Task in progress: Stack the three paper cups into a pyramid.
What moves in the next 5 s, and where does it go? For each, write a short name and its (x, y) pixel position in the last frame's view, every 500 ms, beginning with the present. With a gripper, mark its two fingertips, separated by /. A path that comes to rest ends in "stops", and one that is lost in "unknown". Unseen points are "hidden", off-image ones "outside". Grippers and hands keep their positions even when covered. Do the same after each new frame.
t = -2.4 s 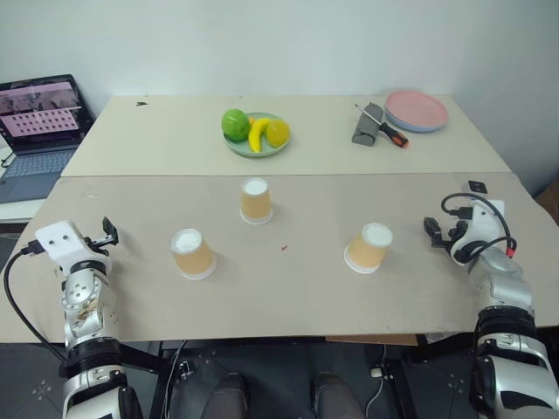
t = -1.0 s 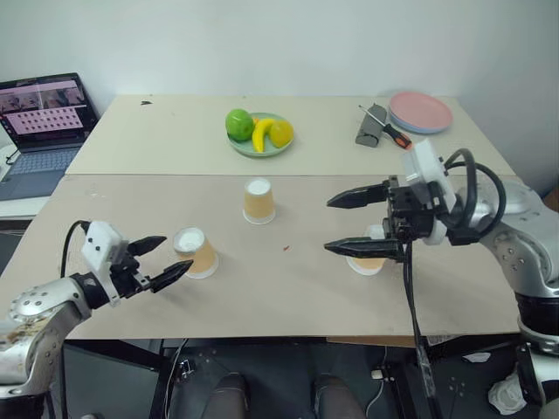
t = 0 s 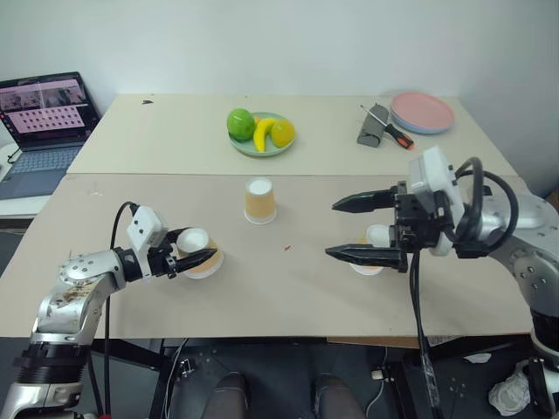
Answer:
tan paper cup: (199, 253) (247, 230) (286, 235) (296, 238) stops
tan paper cup: (259, 201) (263, 200) (265, 200) (265, 200) (265, 200) (265, 200) (265, 198) (266, 198) (264, 197) (236, 182) (232, 213)
left gripper: (218, 250)/(194, 229) (264, 231)/(242, 205) (304, 238)/(286, 211) (314, 246)/(301, 212) (290, 186)/(267, 152) (277, 190)/(249, 175) (282, 195)/(251, 182) (281, 190)/(253, 179) (278, 188)/(252, 178) (250, 172)/(222, 164) (246, 207)/(220, 190)

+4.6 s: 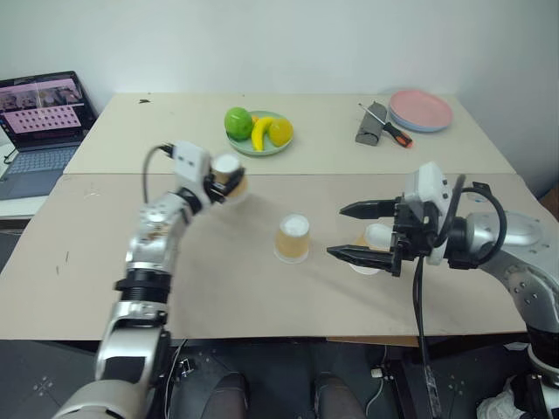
tan paper cup: (229, 179) (233, 222) (251, 244) (265, 242) (264, 241) (261, 240) (258, 240) stops
tan paper cup: (372, 250) (372, 250) (372, 250) (372, 250) (372, 250) (371, 249) (369, 248) (369, 248) (369, 248) (368, 248) (364, 241)
left gripper: (243, 168)/(215, 161) (247, 216)/(222, 197) (266, 243)/(245, 219) (280, 242)/(262, 217) (278, 246)/(260, 215) (264, 242)/(252, 209) (251, 237)/(244, 203) (243, 233)/(238, 197) stops
right gripper: (327, 250)/(339, 211) (325, 250)/(338, 213) (328, 251)/(342, 214) (330, 247)/(347, 210) (331, 249)/(348, 212) (358, 256)/(377, 224) (385, 264)/(406, 235) (376, 278)/(396, 252) (371, 260)/(391, 236) (358, 249)/(380, 225) (354, 240)/(375, 217)

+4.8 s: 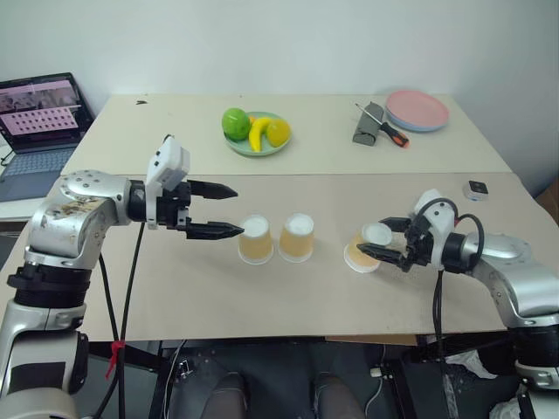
tan paper cup: (297, 237) (297, 237) (293, 237) (291, 234) (289, 233) (289, 232) (288, 231) (286, 231) (285, 231) (285, 231) (289, 232)
tan paper cup: (368, 247) (358, 232) (312, 216) (290, 213) (288, 213) (285, 208) (280, 205) (271, 203) (266, 202) (268, 203) (275, 203)
right gripper: (356, 246)/(378, 223) (350, 230)/(369, 208) (307, 217)/(314, 186) (285, 217)/(286, 182) (284, 218)/(282, 183) (281, 215)/(277, 179) (276, 211)/(271, 175) (267, 208)/(263, 174) (261, 207)/(258, 174) (264, 209)/(256, 173) (288, 172)/(281, 123)

